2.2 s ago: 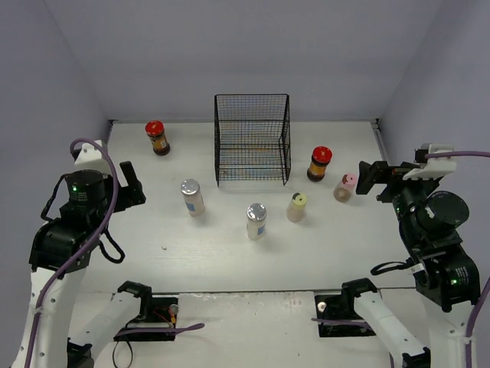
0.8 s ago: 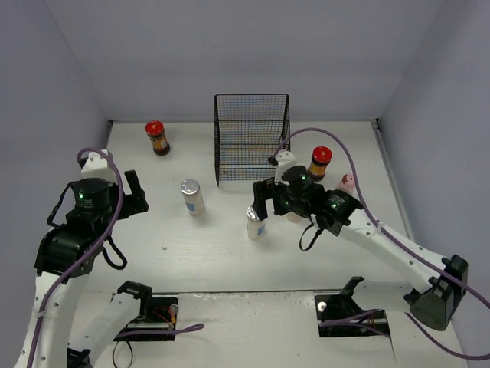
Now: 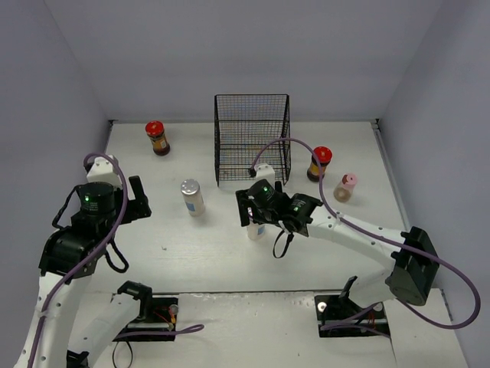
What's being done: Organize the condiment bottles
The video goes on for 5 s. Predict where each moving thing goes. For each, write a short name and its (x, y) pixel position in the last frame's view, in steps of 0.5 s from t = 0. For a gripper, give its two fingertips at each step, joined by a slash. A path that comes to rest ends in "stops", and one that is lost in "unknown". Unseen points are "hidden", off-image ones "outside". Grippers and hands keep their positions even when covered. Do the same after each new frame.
silver-lid shaker with blue label: (256, 222) (255, 211) (254, 202) hidden (268, 92) (272, 97) (273, 110) (271, 121) stops
robot's left gripper: (118, 203)/(147, 198) (119, 203)/(148, 199) (119, 204)/(148, 200) (127, 213)/(155, 212) (126, 220)/(154, 218) (124, 220)/(153, 217) (128, 218)/(156, 215) (132, 215)/(160, 212) (135, 215)/(163, 213) (138, 214)/(166, 212) (139, 211)/(166, 210)
robot's right gripper: (242, 216)/(264, 209) (246, 216)/(263, 212) (233, 170)/(250, 162) (244, 100)/(262, 92) (261, 78)/(277, 72) (262, 91)/(277, 86) (263, 104)/(278, 100) (262, 113)/(276, 110) (262, 112)/(278, 111) (258, 108)/(281, 106) (236, 119)/(262, 107)

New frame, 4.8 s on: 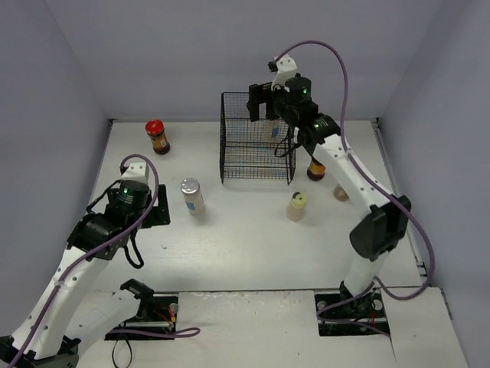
silver-lid shaker with blue label: (193, 197) (193, 197) (193, 197) (193, 197) (193, 197) (193, 197) (193, 197) (193, 197) (194, 197) (197, 174) (215, 123)
robot's left gripper: (138, 213)/(166, 212) (157, 205)/(183, 206) (182, 193)/(205, 196) (182, 189)/(205, 193) (183, 184)/(205, 187) (182, 186)/(204, 190) (188, 186)/(202, 188) (187, 187)/(204, 190) (189, 189)/(203, 191) (189, 170)/(204, 172) (204, 112)/(219, 113)
robot's right gripper: (247, 106)/(273, 98) (243, 164)/(266, 155) (258, 166)/(283, 157) (263, 171)/(289, 162) (263, 171)/(289, 162) (263, 171)/(289, 163) (263, 173)/(289, 165) (265, 175)/(290, 167) (265, 175)/(290, 167) (266, 175)/(292, 167) (270, 177)/(296, 168)

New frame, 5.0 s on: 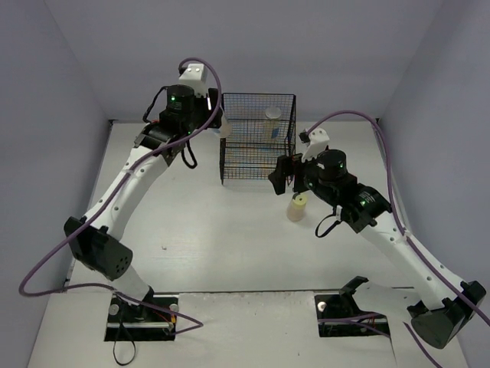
silver-lid shaker with blue label: (217, 118) (236, 95) (239, 109) (242, 121) (243, 126) stops
red-lid sauce jar: hidden hidden hidden (319, 163) (319, 163) (319, 163) (319, 163) (319, 163) (319, 163) (319, 163) (321, 150)
robot's left gripper: (206, 110)/(221, 111) (225, 85)/(241, 86) (233, 97)/(247, 99) (237, 109)/(250, 112) (235, 110)/(252, 113) (235, 108)/(255, 112) (211, 120)/(234, 123) (174, 198)/(197, 201) (168, 209)/(191, 210) stops
robot's right gripper: (270, 177)/(296, 168) (269, 175)/(295, 165) (268, 177)/(294, 167) (269, 183)/(294, 173) (269, 184)/(294, 173) (269, 183)/(295, 173) (297, 148)/(326, 148) (309, 151)/(335, 156) (311, 155)/(333, 160) (312, 155)/(329, 158) (313, 142)/(331, 143)

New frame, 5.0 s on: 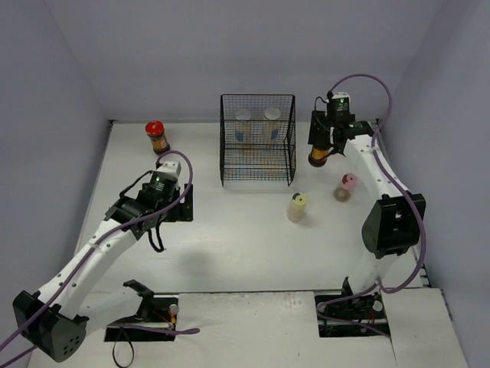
red-lid sauce jar: (321, 148) (309, 121) (279, 122) (276, 128) (276, 144) (273, 143) stops
robot's left gripper: (168, 210)/(191, 211) (169, 210)/(192, 211) (167, 209)/(191, 211) (165, 215)/(188, 216) (164, 215)/(188, 216) (163, 218)/(188, 219) (165, 196)/(191, 196) (152, 141)/(177, 137) (148, 132)/(170, 130) (149, 137)/(170, 135) (153, 136)/(167, 134)
robot's right gripper: (314, 139)/(331, 141) (304, 98)/(324, 98) (271, 113)/(289, 110) (268, 118)/(285, 116) (268, 137)/(284, 134) (264, 134)/(281, 133) (260, 126)/(285, 123) (275, 127)/(302, 121) (276, 153)/(301, 147) (275, 158)/(300, 151) (275, 162)/(299, 155)

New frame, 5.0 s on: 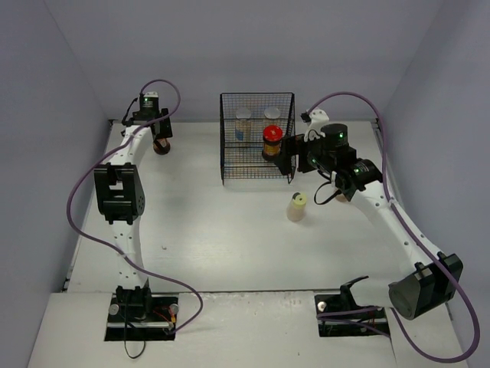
red-lid sauce jar: (158, 138) (170, 144) (206, 126) (229, 121) (236, 124) (242, 133) (244, 137) stops
robot's left gripper: (153, 136)/(168, 134) (158, 140)/(174, 139) (200, 122)/(218, 122) (222, 119)/(239, 121) (229, 117)/(246, 119) (236, 133)/(252, 136) (237, 132)/(254, 134) (235, 131)/(256, 134) (222, 118)/(246, 121) (194, 176)/(218, 180) (180, 190)/(204, 193)
robot's right gripper: (275, 162)/(299, 155) (277, 164)/(302, 157) (283, 164)/(309, 157) (287, 172)/(313, 165) (287, 178)/(313, 172) (287, 183)/(312, 177) (286, 186)/(311, 180) (286, 188)/(312, 182) (287, 198)/(312, 195) (286, 202)/(309, 202) (290, 201)/(302, 200)

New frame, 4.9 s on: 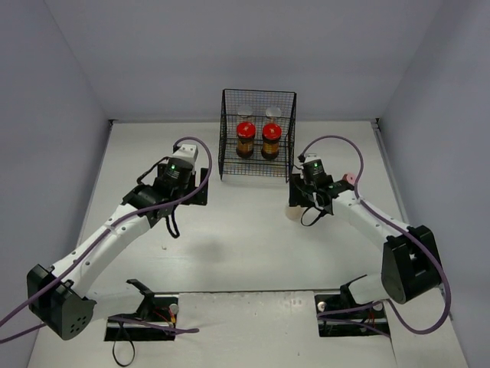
yellow-cap spice bottle: (296, 205) (283, 151) (273, 149) (275, 161) stops
pink-cap spice bottle: (345, 188) (345, 188) (345, 188) (345, 188) (345, 188) (345, 188) (345, 188) (344, 187) (336, 177) (316, 149) (269, 128)
robot's left gripper: (180, 189)/(205, 192) (178, 194)/(202, 198) (163, 205)/(189, 207) (156, 214)/(182, 214) (158, 215)/(184, 216) (165, 217)/(190, 218) (170, 219)/(194, 221) stops
robot's right gripper: (291, 201)/(303, 201) (279, 148)/(292, 148) (268, 146)/(280, 146) (269, 158)/(281, 157) (264, 155)/(289, 154) (320, 140)/(347, 147) (334, 164)/(359, 172) (332, 179)/(354, 185) (336, 179)/(348, 183) (311, 148)/(325, 150) (265, 128)/(279, 126)

